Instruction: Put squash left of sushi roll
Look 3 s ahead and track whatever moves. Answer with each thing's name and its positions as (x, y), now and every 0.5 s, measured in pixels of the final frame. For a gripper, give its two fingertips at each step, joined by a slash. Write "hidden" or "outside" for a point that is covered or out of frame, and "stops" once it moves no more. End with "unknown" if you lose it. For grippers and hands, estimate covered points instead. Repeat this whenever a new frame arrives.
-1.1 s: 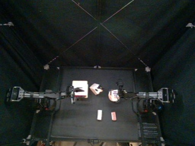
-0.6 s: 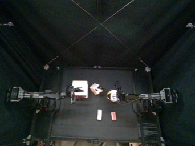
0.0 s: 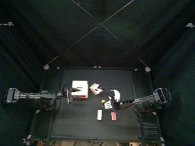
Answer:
yellow squash: (104, 103) (94, 109) (88, 112) (86, 113) stops
robot's right gripper: (102, 104)/(107, 102) (93, 110)/(97, 107) (84, 114)/(89, 112) (83, 114)/(88, 112) (83, 115)/(89, 113) (84, 117)/(90, 115) (83, 118)/(89, 116)

